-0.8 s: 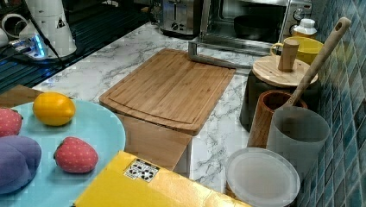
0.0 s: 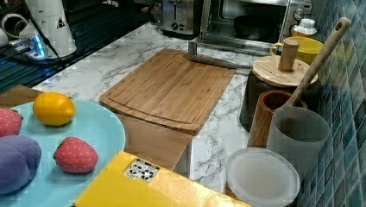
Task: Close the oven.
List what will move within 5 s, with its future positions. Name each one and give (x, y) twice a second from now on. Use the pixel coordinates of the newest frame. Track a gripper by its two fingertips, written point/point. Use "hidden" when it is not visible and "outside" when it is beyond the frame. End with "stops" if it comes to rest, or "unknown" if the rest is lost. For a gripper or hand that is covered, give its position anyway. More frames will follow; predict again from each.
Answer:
toaster oven glass door: (232, 51) (232, 51) (232, 51) (232, 51) (232, 51) (232, 51) (232, 51) (232, 51) (232, 51) (233, 47) (236, 39)
robot gripper: outside outside (218, 42)/(210, 30) (226, 43)/(221, 38) (236, 51)/(233, 49) (232, 55)/(229, 53) (229, 58)/(226, 57) (228, 59)/(225, 57) (227, 59)/(224, 57) (228, 53)/(225, 51) (231, 43)/(228, 41)

